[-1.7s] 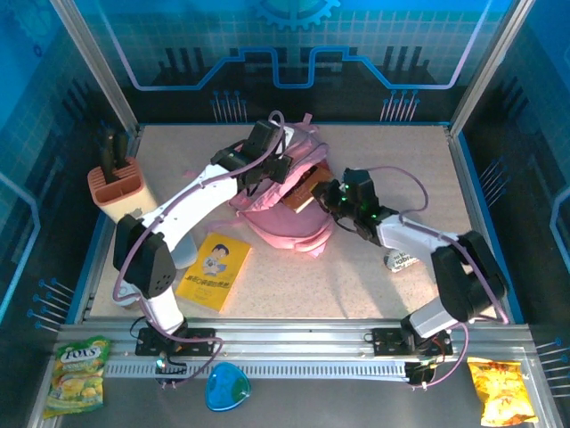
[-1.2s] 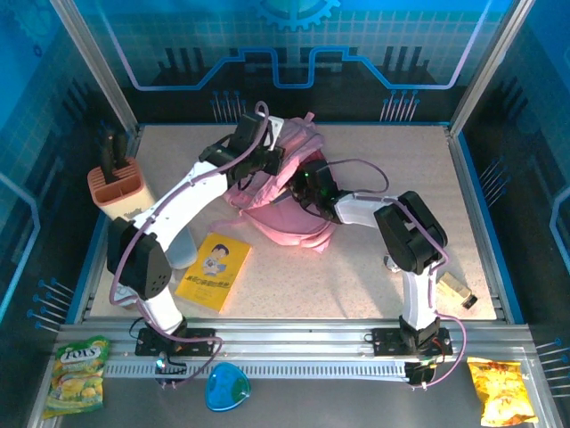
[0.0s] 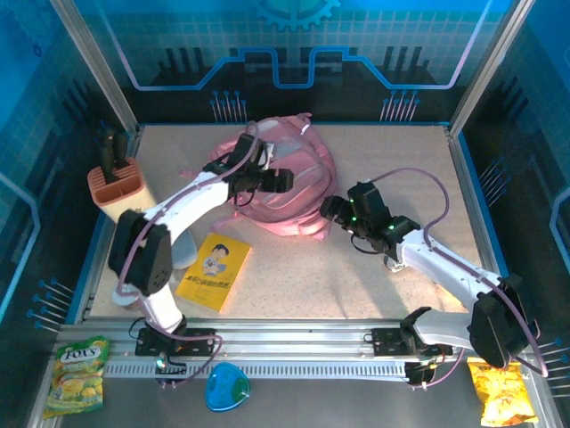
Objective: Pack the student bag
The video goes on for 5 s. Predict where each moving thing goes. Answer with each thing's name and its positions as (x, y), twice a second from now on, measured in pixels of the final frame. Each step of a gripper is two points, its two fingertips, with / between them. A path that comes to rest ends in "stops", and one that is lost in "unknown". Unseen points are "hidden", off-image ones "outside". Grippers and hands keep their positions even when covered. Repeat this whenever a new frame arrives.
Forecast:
yellow book: (214, 271) (214, 271) (221, 272) (238, 273) (251, 269) (253, 270) (256, 270) (259, 270) (261, 270) (264, 268) (267, 267)
robot's left gripper: (265, 180)/(288, 181) (225, 239)/(255, 234) (218, 278)/(248, 271) (253, 274)/(279, 263) (229, 254)/(256, 243) (219, 263)/(247, 253) (227, 268)/(250, 258) (234, 274)/(255, 264) (237, 273)/(257, 261) (247, 264)/(257, 257) (249, 260)/(251, 259)
robot's right gripper: (327, 206)/(349, 218) (321, 212)/(349, 223) (317, 213)/(345, 223) (319, 213)/(347, 223) (298, 235)/(321, 240) (273, 245)/(288, 247) (269, 253)/(283, 255) (271, 249)/(283, 250) (273, 249)/(285, 251) (279, 250)/(287, 252) (282, 249)/(295, 251)

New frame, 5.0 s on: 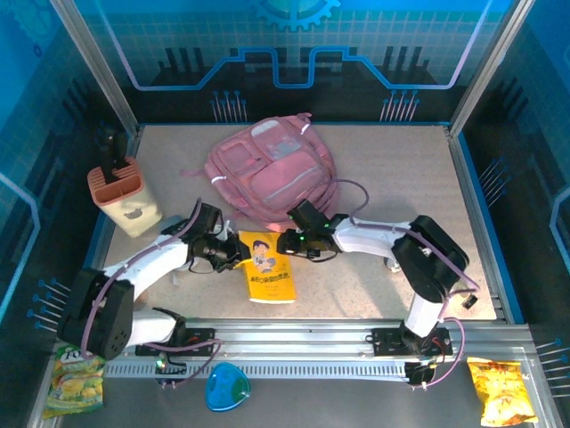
pink backpack: (273, 174) (273, 174) (273, 174) (273, 174) (273, 174) (273, 174) (273, 174) (273, 174) (273, 174) (275, 178) (282, 187)
yellow book: (267, 267) (262, 222) (272, 165) (284, 152) (311, 156) (341, 165) (362, 173) (366, 179) (370, 185) (365, 191) (336, 197)
robot's left gripper: (249, 261)/(251, 259) (242, 226)/(244, 224) (256, 164)/(257, 162) (270, 153)/(271, 151) (269, 153)/(271, 149) (260, 176)/(281, 167) (283, 181)/(304, 189) (288, 190)/(302, 197) (295, 191)/(297, 192) (287, 174)/(287, 174) (290, 167)/(290, 167)
robot's right gripper: (282, 249)/(295, 251) (289, 228)/(309, 237) (311, 191)/(321, 207) (302, 168)/(304, 187) (305, 166)/(305, 169) (343, 173)/(343, 175) (375, 191)/(377, 193) (378, 196)/(380, 198) (380, 197)/(381, 199) (385, 203)/(386, 205) (356, 209)/(357, 211)

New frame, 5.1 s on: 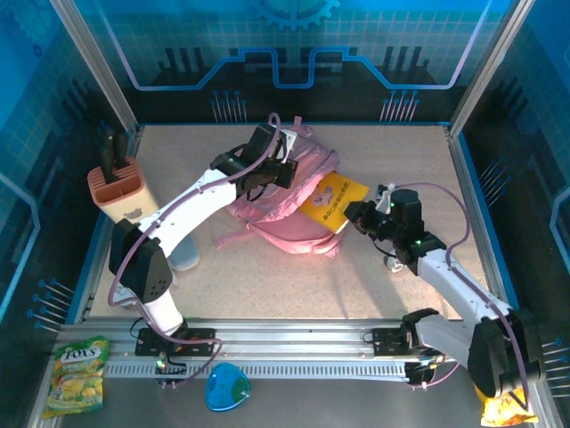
pink backpack: (284, 189) (284, 190) (284, 190) (284, 190) (283, 190) (282, 190) (282, 188) (282, 185) (282, 182) (288, 181) (291, 179)
yellow book: (329, 198) (305, 188) (289, 185) (285, 184) hidden hidden hidden hidden hidden hidden hidden
robot's left gripper: (290, 169)/(291, 170) (291, 171)/(291, 171) (290, 170)/(290, 170) (289, 173)/(289, 173) (275, 189)/(291, 190) (221, 220)/(235, 209) (230, 218)/(238, 208) (235, 213)/(237, 210) (240, 205)/(240, 204) (252, 206)/(252, 206) (254, 206)/(255, 206)
robot's right gripper: (343, 209)/(345, 211) (318, 199)/(319, 201) (293, 187)/(301, 198) (318, 199)/(330, 214) (353, 202)/(372, 218) (345, 208)/(367, 224) (337, 207)/(359, 222) (322, 219)/(342, 232) (327, 213)/(340, 221) (331, 200)/(352, 207) (271, 239)/(284, 237)

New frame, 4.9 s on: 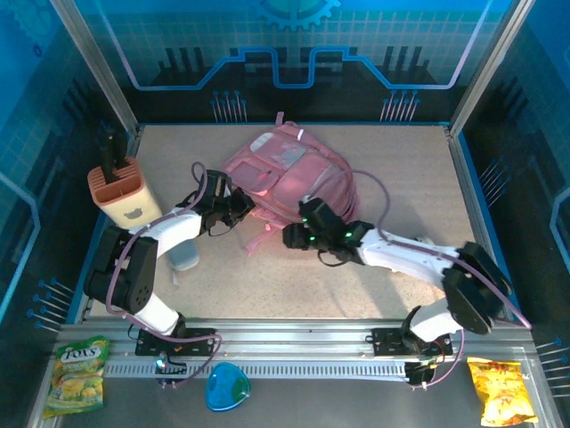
robot's left gripper: (254, 207)/(254, 206) (255, 206)/(255, 206) (255, 205)/(255, 204) (254, 203)/(255, 202) (255, 204)/(255, 203) (253, 203)/(254, 203) (253, 203)/(254, 203) (253, 198)/(255, 198) (231, 204)/(241, 194) (245, 217)/(251, 207) (250, 216)/(252, 214)
robot's right gripper: (288, 234)/(304, 233) (264, 229)/(273, 228) (265, 221)/(276, 220) (272, 219)/(275, 218) (299, 227)/(302, 226) (299, 228)/(306, 228) (310, 232)/(313, 232) (329, 235)/(330, 235) (280, 232)/(280, 232) (269, 233)/(269, 232) (273, 233)/(274, 233)

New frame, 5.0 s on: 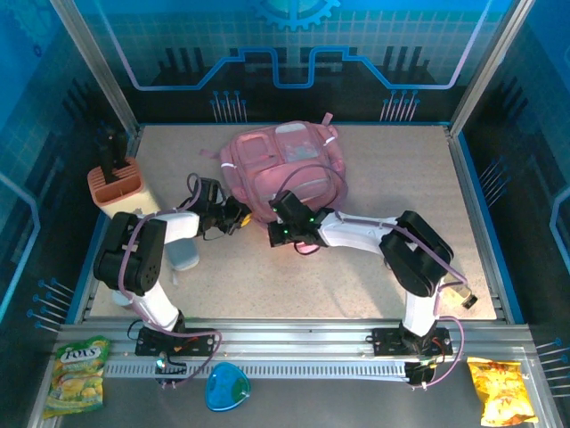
robot's left gripper: (251, 216)/(252, 214) (251, 215)/(251, 215) (241, 203)/(245, 199) (215, 214)/(226, 201) (229, 228)/(241, 214) (234, 232)/(246, 219) (239, 228)/(243, 224) (229, 227)/(241, 219) (263, 216)/(280, 216) (283, 215)/(297, 223) (285, 220)/(296, 227)
robot's right gripper: (274, 233)/(274, 233) (318, 227)/(319, 227) (309, 230)/(310, 230) (262, 233)/(262, 233) (260, 235)/(260, 234) (260, 235)/(261, 235) (297, 230)/(298, 229) (314, 218)/(314, 218) (313, 220)/(314, 220) (316, 224)/(317, 224) (317, 223)/(318, 223)

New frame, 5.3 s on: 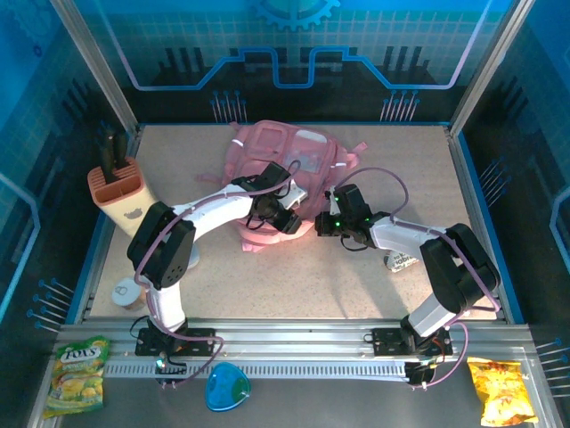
pink backpack: (281, 180) (281, 180) (282, 181) (281, 181) (282, 186) (282, 188) (282, 188) (282, 188) (282, 189) (280, 192) (279, 195)
robot's left gripper: (289, 223)/(296, 228) (290, 223)/(300, 231) (294, 224)/(296, 226) (291, 227)/(293, 229) (295, 236)/(301, 241) (294, 206)/(306, 218) (296, 205)/(306, 219) (293, 203)/(303, 217) (294, 206)/(298, 211) (291, 203)/(292, 203) (288, 204)/(288, 205)
robot's right gripper: (317, 224)/(318, 224) (317, 223)/(318, 223) (323, 220)/(324, 220) (331, 195)/(336, 196) (337, 190)/(347, 192) (337, 205)/(353, 213) (350, 203)/(373, 217) (350, 204)/(373, 218) (348, 202)/(369, 217) (337, 197)/(350, 207) (318, 173)/(330, 182)

